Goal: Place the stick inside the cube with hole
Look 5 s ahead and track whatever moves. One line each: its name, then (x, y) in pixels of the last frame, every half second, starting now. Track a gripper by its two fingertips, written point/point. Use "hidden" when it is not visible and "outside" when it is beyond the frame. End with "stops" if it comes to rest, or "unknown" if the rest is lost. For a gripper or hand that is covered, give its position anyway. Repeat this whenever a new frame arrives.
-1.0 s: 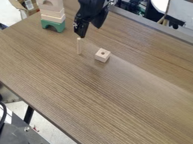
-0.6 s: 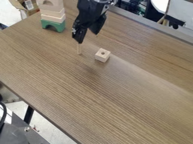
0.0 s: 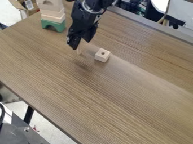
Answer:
wooden stick: (79, 46) (78, 45) (88, 40) (97, 34) (100, 36) (100, 40) (102, 42) (103, 45) (103, 47) (104, 46) (105, 45)
black robot gripper: (74, 49)/(88, 42) (75, 47)/(81, 44) (85, 40)/(91, 38) (95, 33)/(101, 31) (98, 35)/(103, 33) (98, 40)/(103, 38) (99, 42)/(105, 40) (101, 44)/(106, 43) (101, 46)/(106, 44) (102, 45)/(107, 43) (103, 44)/(109, 43)

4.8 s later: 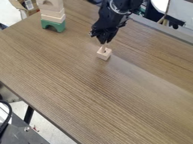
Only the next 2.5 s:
wooden stick: (105, 45) (106, 45) (109, 46) (110, 48) (111, 50) (113, 52)
wooden cube with hole: (104, 54) (106, 54) (107, 54) (109, 56) (110, 57) (112, 58)
black robot gripper: (103, 44)/(108, 42) (105, 44)/(110, 43) (106, 45)/(112, 44) (106, 46)/(113, 43) (106, 46)/(115, 42) (105, 47)/(117, 41)

